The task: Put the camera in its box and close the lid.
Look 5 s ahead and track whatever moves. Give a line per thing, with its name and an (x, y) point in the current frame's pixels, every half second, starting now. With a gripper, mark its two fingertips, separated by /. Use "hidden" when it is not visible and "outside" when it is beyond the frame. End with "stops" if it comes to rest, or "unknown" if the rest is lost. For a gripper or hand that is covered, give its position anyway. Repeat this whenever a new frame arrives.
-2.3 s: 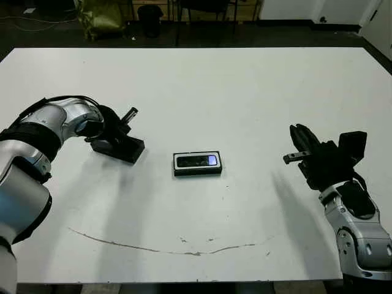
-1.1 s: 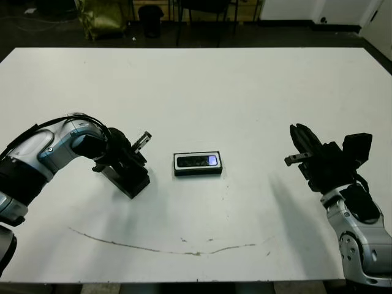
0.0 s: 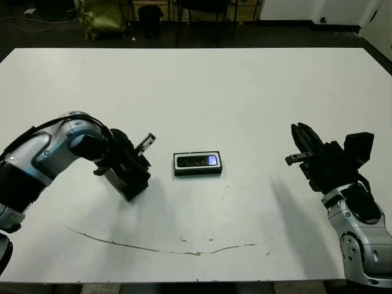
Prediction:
black box lid: (126, 176) (126, 177) (127, 177) (124, 177) (120, 176) (117, 173) (115, 170) stops
left gripper: (125, 168)/(127, 170) (125, 171)/(128, 174) (125, 174)/(128, 177) (121, 174)/(124, 177) (113, 177)/(116, 180) (107, 180)/(110, 183) (95, 178)/(98, 182) (110, 157)/(113, 162) (131, 132)/(135, 137) (123, 150)/(136, 153) (115, 168)/(136, 169)
right gripper: (292, 124)/(299, 123) (293, 126)/(299, 124) (293, 127)/(300, 126) (294, 128)/(301, 126) (294, 128)/(301, 127) (295, 129)/(301, 127) (294, 132)/(300, 130) (291, 134)/(298, 132) (288, 137)/(295, 135) (282, 139)/(288, 138) (275, 142)/(281, 141)

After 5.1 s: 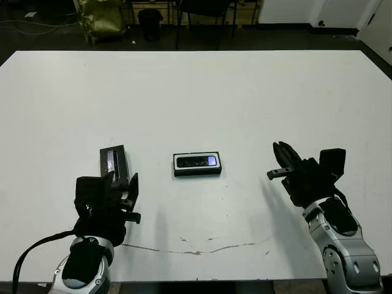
black box lid: (115, 170) (115, 170) (115, 170) (115, 170) (115, 170) (115, 170) (117, 169) (121, 165) (115, 161) (108, 157) (119, 153)
left gripper: (113, 171)/(137, 173) (96, 166)/(140, 168) (92, 170)/(141, 166) (93, 174)/(140, 165) (93, 174)/(141, 167) (95, 174)/(143, 171) (100, 178)/(142, 176) (107, 180)/(133, 177) (100, 179)/(127, 174) (93, 177)/(121, 171) (100, 174)/(128, 172)
right gripper: (274, 143)/(280, 142) (273, 145)/(279, 143) (271, 147)/(277, 145) (269, 148)/(275, 147) (268, 150)/(274, 149) (267, 153)/(273, 152) (267, 154)/(274, 153) (266, 156)/(272, 155) stops

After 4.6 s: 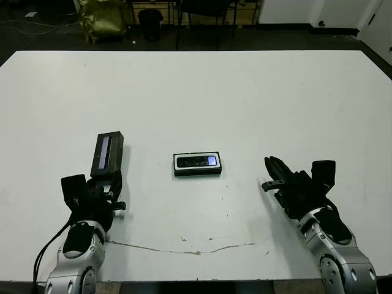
black box lid: (107, 156) (123, 152) (134, 146) (148, 134) (162, 121) (176, 119) (187, 126) (192, 135) (197, 139) (202, 144) (200, 143)
left gripper: (92, 177)/(119, 171) (102, 173)/(130, 172) (108, 164)/(137, 171) (120, 144)/(144, 157) (132, 124)/(152, 143) (146, 117)/(163, 138) (158, 120)/(171, 142) (164, 126)/(173, 147) (170, 130)/(177, 150) (175, 134)/(180, 154) (173, 132)/(181, 153)

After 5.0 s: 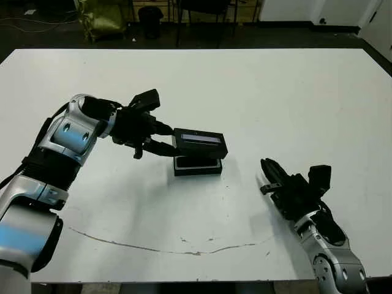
black box lid: (200, 143) (198, 145) (200, 145) (202, 149) (204, 153) (201, 153) (200, 154) (198, 157) (197, 159) (197, 160) (198, 162)
left gripper: (173, 132)/(181, 153) (172, 134)/(179, 154) (174, 133)/(180, 154) (177, 136)/(183, 158) (179, 139)/(185, 161) (177, 139)/(182, 161) (176, 142)/(180, 163) (172, 146)/(176, 166) (170, 149)/(175, 168) (170, 151)/(174, 171) (160, 146)/(154, 189)

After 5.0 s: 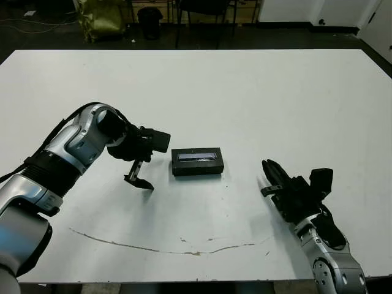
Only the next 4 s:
left gripper: (160, 146)/(154, 189) (125, 125)/(127, 160) (148, 83)/(165, 96) (200, 129)/(204, 130) (203, 143)/(208, 144) (199, 148)/(203, 150) (186, 148)/(190, 150) (138, 123)/(141, 123) (78, 91)/(83, 91)
right gripper: (263, 161)/(268, 159) (263, 162)/(269, 160) (262, 160)/(268, 159) (262, 160)/(268, 159) (263, 160)/(269, 158) (263, 160)/(269, 159) (263, 160)/(268, 159) (265, 158)/(271, 157) (275, 148)/(282, 146)

